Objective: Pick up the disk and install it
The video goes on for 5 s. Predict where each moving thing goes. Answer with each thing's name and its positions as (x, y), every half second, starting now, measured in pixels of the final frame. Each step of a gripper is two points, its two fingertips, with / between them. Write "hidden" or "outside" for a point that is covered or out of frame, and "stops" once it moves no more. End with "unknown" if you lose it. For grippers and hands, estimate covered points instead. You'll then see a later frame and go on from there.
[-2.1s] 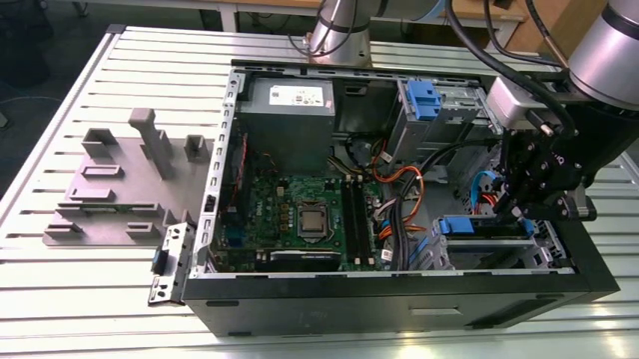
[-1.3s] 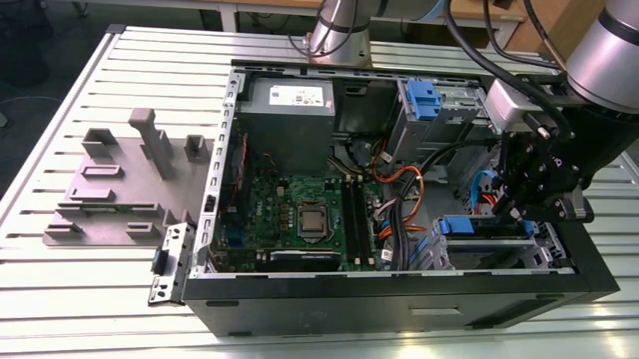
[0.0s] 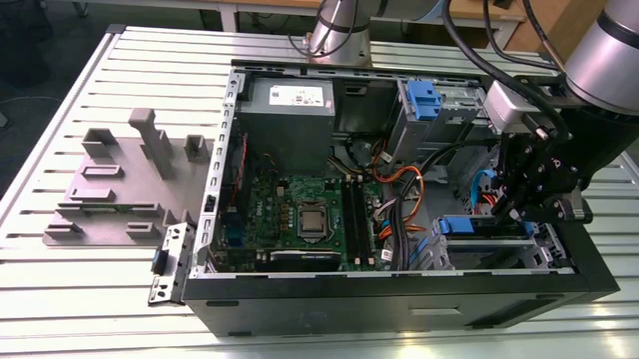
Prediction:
gripper: (500, 217)/(503, 222) (501, 212)/(507, 222) (505, 208)/(510, 219) (508, 213)/(508, 213) (508, 213)/(508, 213) (507, 213)/(507, 213) (505, 213)/(505, 213) (505, 213)/(505, 213) (506, 212)/(506, 212) (509, 209)/(509, 209) (511, 206)/(512, 207)

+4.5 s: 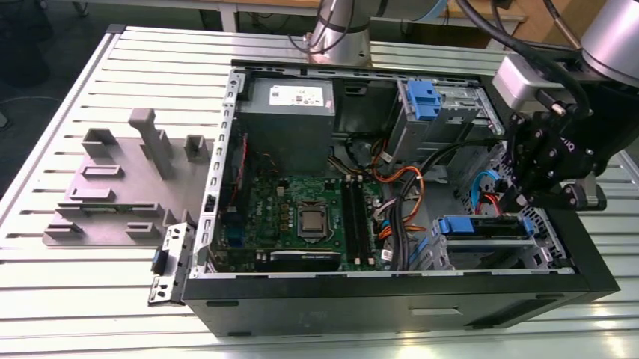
gripper: (509, 209)/(509, 209) (511, 206)/(512, 207) (512, 206)/(512, 206) (512, 206)/(512, 206) (505, 206)/(505, 206) (505, 205)/(505, 205) (505, 200)/(506, 200) (506, 194)/(506, 194) (505, 189)/(505, 189) (502, 183)/(503, 183) (500, 177)/(500, 178)

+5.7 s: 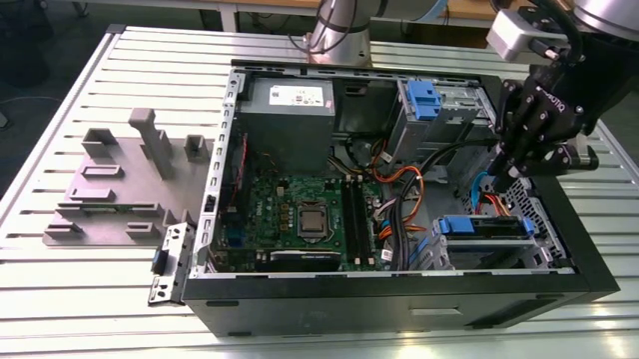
gripper: (496, 175)/(501, 185) (495, 179)/(500, 189) (493, 183)/(498, 192) (494, 187)/(496, 191) (494, 191)/(497, 195) (493, 194)/(495, 198) (491, 196)/(493, 201) (489, 198)/(491, 202) (489, 201)/(491, 205) (487, 203)/(489, 208) (486, 205)/(488, 210)

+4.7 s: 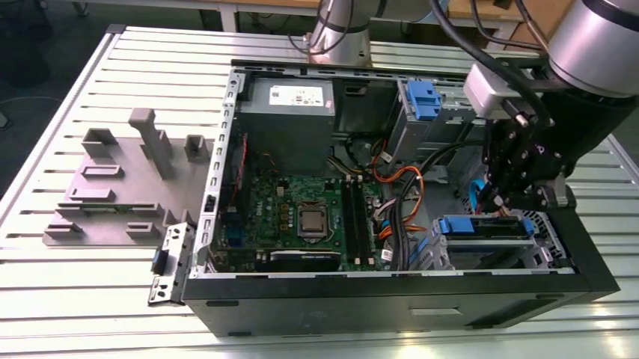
gripper: (486, 204)/(488, 208) (486, 207)/(488, 211) (486, 209)/(488, 214) (487, 212)/(489, 217) (488, 214)/(490, 219) stops

